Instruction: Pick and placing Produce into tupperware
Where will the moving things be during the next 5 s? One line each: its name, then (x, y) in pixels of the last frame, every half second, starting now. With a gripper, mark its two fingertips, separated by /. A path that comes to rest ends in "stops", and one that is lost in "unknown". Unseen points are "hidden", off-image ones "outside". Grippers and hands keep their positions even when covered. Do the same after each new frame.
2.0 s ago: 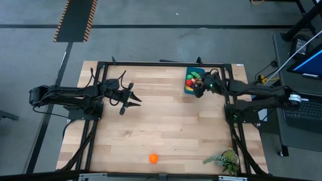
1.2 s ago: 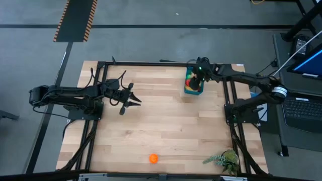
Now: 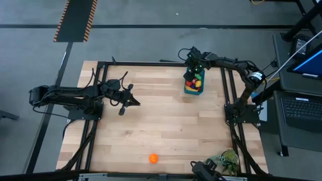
robot's left gripper: (140, 104)/(140, 105) (140, 105)/(140, 105) (141, 103)/(141, 105) (141, 105)/(140, 107) (141, 105)/(140, 107) (141, 105)/(140, 107) (139, 115)/(139, 115) (137, 125)/(136, 125) (142, 131)/(142, 133) (145, 132)/(144, 133) (146, 129)/(143, 136)
robot's right gripper: (188, 76)/(192, 72) (188, 75)/(192, 70) (190, 78)/(195, 71) (187, 99)/(190, 92) (187, 100)/(190, 93) (187, 99)/(189, 92) (186, 100)/(189, 92) (186, 100)/(189, 93) stops

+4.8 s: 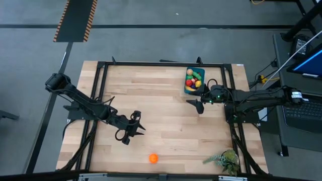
robot's left gripper: (145, 131)/(144, 134) (147, 120)/(145, 130) (147, 120)/(145, 131) (150, 121)/(148, 134) (153, 127)/(149, 141) (158, 134)/(154, 148) (158, 144)/(156, 158) (156, 147)/(155, 161) (155, 149)/(154, 163) stops
robot's right gripper: (186, 101)/(188, 94) (186, 102)/(188, 95) (186, 102)/(188, 95) (186, 103)/(188, 96) (186, 103)/(188, 96) (187, 106)/(188, 98) (188, 107)/(188, 100) stops

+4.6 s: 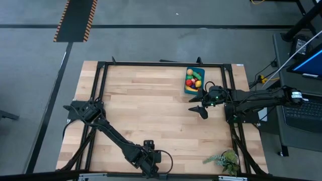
orange toy fruit: hidden hidden hidden (154, 158) (157, 150) (159, 141) (162, 132) (165, 122) (168, 112) (170, 106) (171, 105)
robot's left gripper: (155, 151)/(154, 165) (154, 150)/(154, 164) (155, 150)/(155, 164) (154, 151)/(155, 162) (154, 151)/(154, 160) (158, 137)/(159, 146) (164, 130)/(164, 139) (165, 117)/(165, 125) (170, 109)/(169, 116) (173, 105)/(172, 112) (173, 103)/(172, 110)
robot's right gripper: (189, 110)/(189, 102) (189, 110)/(189, 102) (189, 110)/(189, 102) (190, 110)/(190, 103) (190, 110)/(190, 103) (190, 111)/(190, 103) (192, 113)/(191, 106) (190, 116)/(187, 107) (188, 114)/(186, 104) (186, 113)/(185, 103) (178, 112)/(176, 103)

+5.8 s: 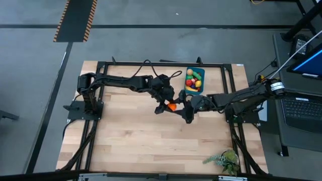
orange toy fruit: (172, 107) (172, 107) (172, 107) (172, 107) (172, 108) (173, 107) (181, 104) (189, 100) (195, 97) (200, 95) (208, 80)
robot's left gripper: (175, 105)/(173, 111) (175, 105)/(172, 112) (175, 105)/(173, 112) (175, 106)/(173, 112) (175, 105)/(173, 112) (173, 104)/(170, 112) (167, 103)/(164, 113) (162, 102)/(158, 112) (151, 98)/(149, 108) (149, 94)/(148, 104) (149, 92)/(148, 102)
robot's right gripper: (173, 112)/(170, 103) (171, 110)/(169, 103) (171, 110)/(169, 103) (171, 111)/(169, 105) (171, 110)/(169, 105) (171, 110)/(170, 105) (178, 107)/(177, 101) (190, 104)/(190, 98) (195, 100)/(196, 94) (197, 98)/(198, 92) (204, 82)/(208, 78)

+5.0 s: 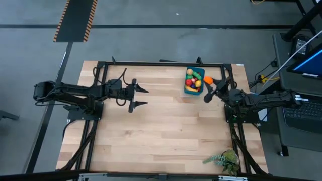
orange toy fruit: (208, 80) (208, 76) (207, 72) (202, 76) (197, 79) (194, 81) (195, 83) (194, 86) hidden hidden hidden
robot's right gripper: (204, 82)/(208, 78) (205, 78)/(209, 74) (204, 75)/(208, 71) (201, 80)/(203, 76) (197, 84)/(198, 79) (195, 87)/(196, 82) (195, 88)/(196, 84) (193, 89)/(194, 85) (191, 88)/(193, 84) (190, 88)/(193, 82) (193, 83)/(195, 77)

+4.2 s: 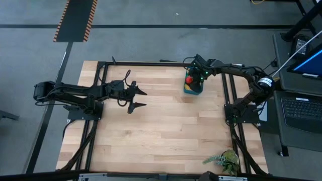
robot's left gripper: (147, 95)/(147, 104) (148, 94)/(147, 104) (141, 88)/(141, 99) (125, 84)/(125, 94) (126, 88)/(126, 98) stops
robot's right gripper: (190, 87)/(192, 82) (192, 89)/(194, 82) (194, 84)/(196, 77) (205, 94)/(204, 84) (210, 104)/(206, 94) (208, 109)/(204, 99) (206, 114)/(202, 104) (206, 114)/(202, 104) (206, 114)/(201, 105) (204, 111)/(201, 102) (203, 108)/(200, 99)

